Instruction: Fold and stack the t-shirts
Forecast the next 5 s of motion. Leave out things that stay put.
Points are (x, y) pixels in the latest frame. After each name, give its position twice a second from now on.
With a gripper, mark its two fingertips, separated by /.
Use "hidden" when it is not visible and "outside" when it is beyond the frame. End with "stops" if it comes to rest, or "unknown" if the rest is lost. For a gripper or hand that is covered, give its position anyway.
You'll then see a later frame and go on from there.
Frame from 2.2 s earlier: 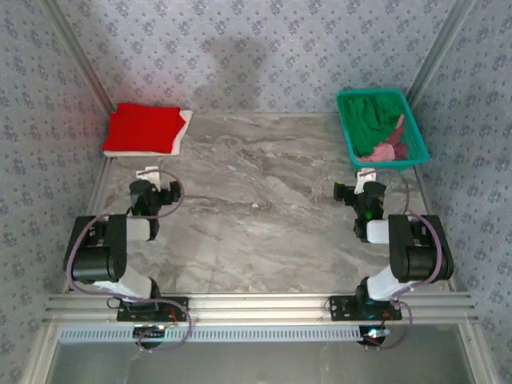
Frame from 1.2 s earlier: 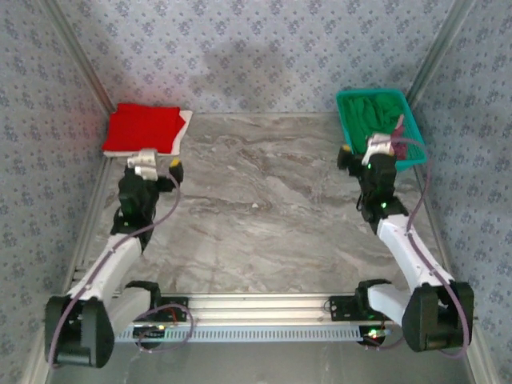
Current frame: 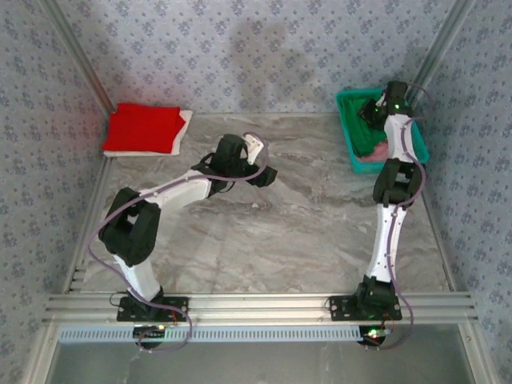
green t-shirt: (368, 122) (367, 101) (306, 100) (230, 186) (229, 186) (227, 187) (225, 193) (224, 196) (229, 192) (237, 189) (247, 196)
robot's left gripper: (255, 159)/(275, 171) (251, 149)/(272, 162) (219, 132)/(245, 151) (198, 168)/(224, 179) (218, 202)/(239, 213) (226, 192)/(226, 192) (194, 178)/(194, 178) (190, 185)/(190, 185) (185, 186)/(185, 186) (178, 166)/(179, 166) (161, 157)/(161, 157)
robot's right gripper: (361, 113)/(364, 116) (373, 68)/(374, 68) (303, 29)/(304, 29) (268, 115)/(283, 116) (293, 160)/(306, 163) (292, 155)/(305, 158) (254, 138)/(266, 141) (232, 140)/(238, 143) (250, 128)/(251, 129) (279, 123)/(279, 123) (320, 141)/(321, 140)

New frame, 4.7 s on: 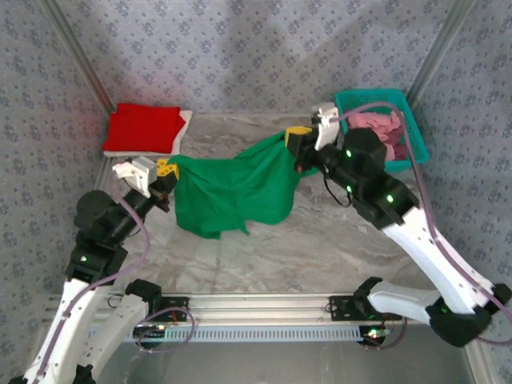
green t-shirt: (240, 189) (252, 201) (276, 157) (268, 150) (268, 151) (267, 154) (264, 166) (263, 167) (258, 174) (247, 194) (247, 194)
robot's left gripper: (175, 161)/(176, 161) (170, 132)/(171, 133) (190, 105)/(203, 111) (195, 183)/(215, 188) (236, 187)/(241, 189) (231, 199)/(231, 199) (189, 225)/(189, 225) (229, 203)/(229, 203) (212, 235)/(212, 235) (190, 246)/(190, 246) (209, 175)/(209, 175)
robot's right gripper: (288, 131)/(288, 131) (326, 128)/(327, 128) (312, 97)/(327, 97) (321, 159)/(340, 161) (315, 157)/(332, 162) (323, 149)/(339, 156) (328, 153)/(344, 161) (320, 173)/(323, 174) (316, 162)/(329, 168) (309, 163)/(322, 168) (305, 159)/(306, 159)

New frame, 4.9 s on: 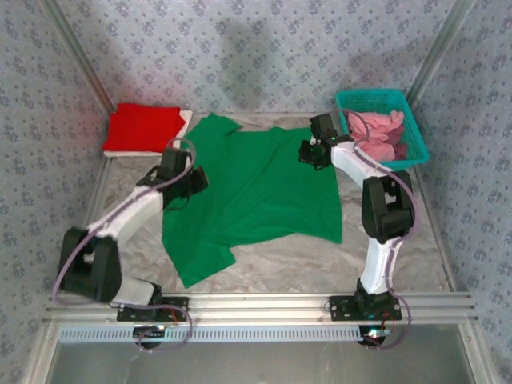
green t-shirt: (247, 194) (247, 194) (251, 195) (251, 195) (252, 188) (252, 181) stops
robot's left gripper: (205, 182)/(205, 182) (214, 167)/(214, 167) (214, 154)/(214, 154) (222, 144)/(222, 144) (226, 135)/(226, 135) (216, 124)/(218, 123) (175, 169)/(190, 160) (167, 265)/(181, 253) (171, 268)/(184, 256) (174, 260)/(185, 251) (177, 259)/(184, 254)
robot's right gripper: (303, 157)/(307, 158) (310, 162)/(311, 162) (322, 169)/(323, 170) (311, 144)/(312, 144) (308, 145)/(309, 146) (313, 127)/(313, 127) (306, 145)/(319, 149) (308, 186)/(321, 189) (304, 185)/(318, 187) stops

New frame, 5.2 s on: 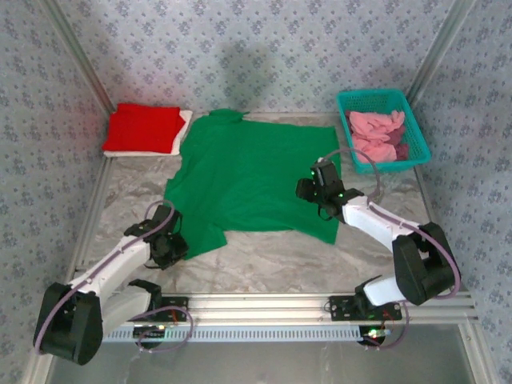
green t-shirt: (251, 180) (253, 178) (253, 178) (253, 178) (253, 178) (254, 176) (255, 183) (257, 182) (259, 170) stops
robot's left gripper: (181, 256)/(181, 255) (179, 235)/(179, 235) (176, 234)/(176, 234) (175, 234)/(175, 234) (169, 232)/(169, 232) (164, 228)/(164, 228) (166, 234)/(166, 234) (173, 221)/(173, 221) (190, 171)/(190, 171) (191, 159)/(191, 159) (196, 148)/(196, 148)
robot's right gripper: (302, 186)/(316, 189) (332, 203)/(346, 211) (329, 235)/(339, 244) (325, 235)/(329, 239) (336, 223)/(336, 224) (346, 222)/(346, 223) (345, 236)/(345, 236) (348, 229)/(348, 230) (352, 206)/(352, 207) (349, 199)/(349, 200) (346, 188)/(348, 190)

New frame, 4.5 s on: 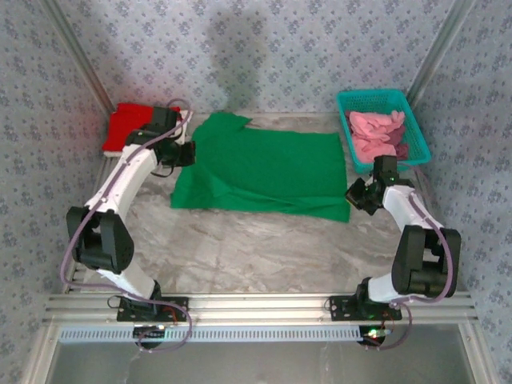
green t-shirt: (259, 169) (259, 168) (259, 167) (259, 167) (258, 171) (254, 189) stops
robot's left gripper: (191, 159)/(191, 159) (196, 149)/(196, 149) (186, 150)/(201, 149) (183, 182)/(191, 179) (184, 194)/(190, 190) (177, 219)/(184, 213) (194, 203)/(207, 196) (206, 210)/(217, 205) (215, 196)/(217, 196) (218, 168)/(229, 166) (201, 192)/(211, 189)
robot's right gripper: (349, 199)/(349, 200) (346, 189)/(347, 190) (342, 166)/(346, 170) (316, 199)/(317, 200) (317, 200)/(317, 201) (317, 219)/(317, 220) (320, 213)/(320, 214) (319, 213)/(320, 214) (319, 213)/(319, 213) (321, 211)/(321, 211) (336, 202)/(336, 202)

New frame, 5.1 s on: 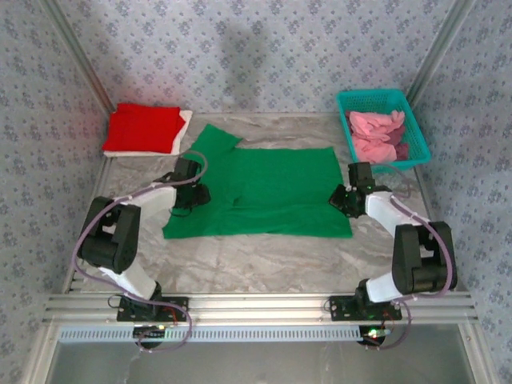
green t-shirt: (254, 189) (249, 189) (245, 189) (242, 190) (242, 190) (243, 189) (243, 189) (242, 190) (243, 191) (245, 196) (250, 206)
robot's left gripper: (195, 200)/(205, 196) (185, 200)/(194, 195) (177, 200)/(186, 195) (178, 199)/(186, 194) (177, 199)/(186, 194) (177, 199)/(186, 194) (177, 199)/(186, 194) (176, 200)/(186, 193) (174, 204)/(184, 198) (187, 223)/(196, 217) (176, 235)/(187, 228)
robot's right gripper: (335, 203)/(336, 203) (341, 204)/(345, 207) (325, 205)/(332, 208) (323, 205)/(324, 206) (329, 201)/(330, 201) (318, 206)/(320, 206) (332, 209)/(333, 210) (330, 214)/(336, 217) (313, 217)/(313, 217) (322, 229)/(323, 230) (331, 225)/(334, 227)

